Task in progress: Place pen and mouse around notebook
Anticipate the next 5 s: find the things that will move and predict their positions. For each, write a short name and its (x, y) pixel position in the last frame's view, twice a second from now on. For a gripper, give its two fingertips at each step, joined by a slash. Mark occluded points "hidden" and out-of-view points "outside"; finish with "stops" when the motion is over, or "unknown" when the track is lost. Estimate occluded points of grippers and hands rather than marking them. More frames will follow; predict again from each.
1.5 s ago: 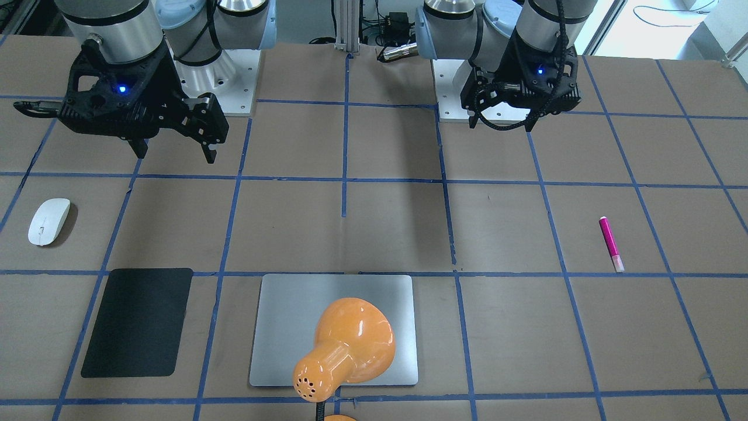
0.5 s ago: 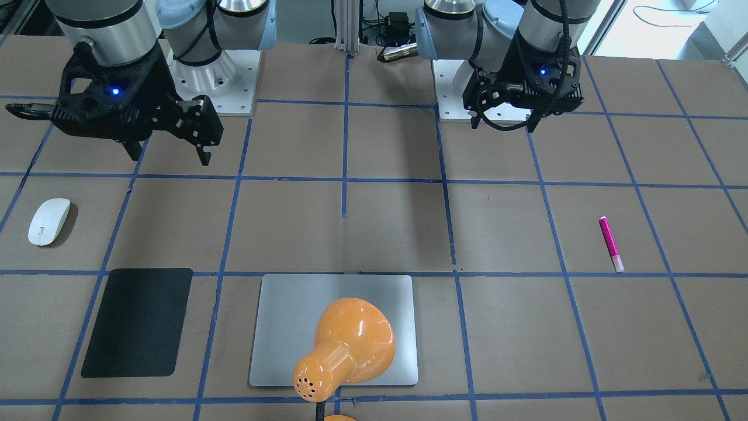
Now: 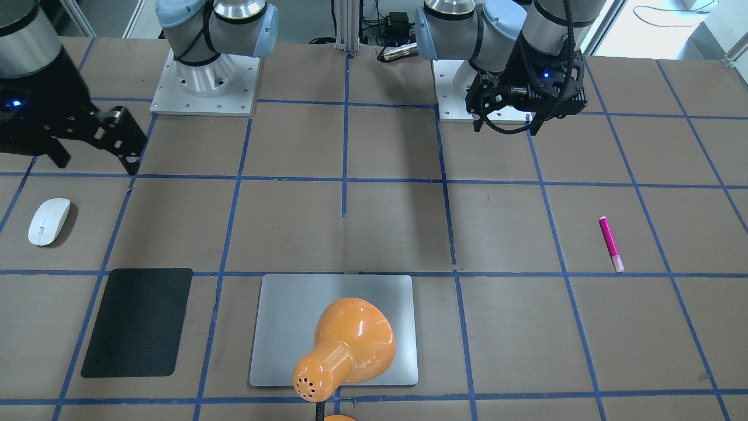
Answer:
white computer mouse: (49, 221) (49, 221) (49, 221) (49, 221) (49, 221) (49, 221) (50, 221) (46, 221) (42, 227) (72, 277) (104, 309)
pink pen: (611, 243) (611, 243) (611, 243) (611, 243) (611, 243) (611, 243) (611, 243) (615, 244) (620, 247) (614, 254) (569, 255)
robot's left gripper: (528, 133)/(478, 130) (550, 155)/(503, 155) (593, 187)/(550, 187) (627, 206)/(588, 204) (632, 222)/(594, 220) (631, 235)/(595, 233) (621, 240)/(594, 238) (613, 243)/(605, 243) (621, 243)/(615, 243) (620, 250)/(614, 252) (568, 254)/(563, 257)
robot's right gripper: (135, 170)/(71, 164) (54, 181)/outside (33, 184)/outside (48, 202)/(1, 200) (58, 216)/(14, 215) (69, 221)/(27, 221) (73, 222)/(32, 223) (69, 224)/(42, 224) (54, 227)/(26, 227) (85, 275)/(53, 276) (127, 322)/(95, 322)

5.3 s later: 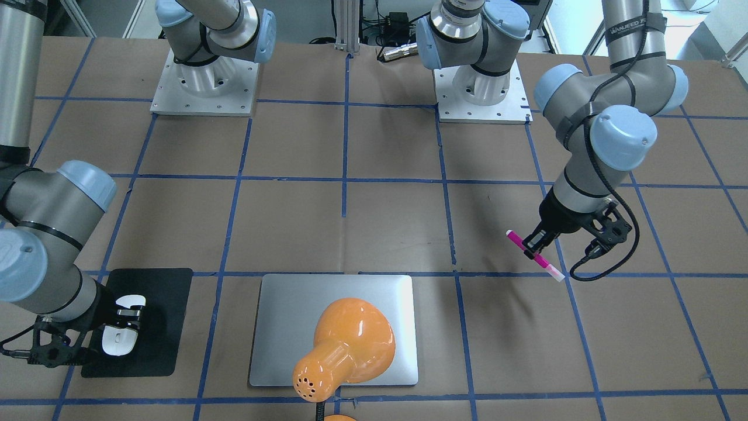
pink pen: (535, 255) (462, 247) (420, 245) (381, 247) (356, 250) (351, 250) stops
robot's left gripper: (533, 252)/(528, 256) (460, 245)/(457, 251) (416, 241)/(414, 247) (378, 242)/(376, 248) (353, 247)/(351, 253) (345, 243)/(342, 250) (366, 229)/(344, 254) (430, 221)/(394, 242) (500, 202)/(456, 212) (536, 167)/(488, 172) (543, 138)/(493, 140)
robot's right gripper: (142, 327)/(111, 326) (149, 325)/(117, 324) (145, 303)/(95, 302) (178, 229)/(122, 221) (220, 168)/(159, 160) (225, 171)/(160, 164) (224, 169)/(159, 163) (226, 168)/(162, 162) stops

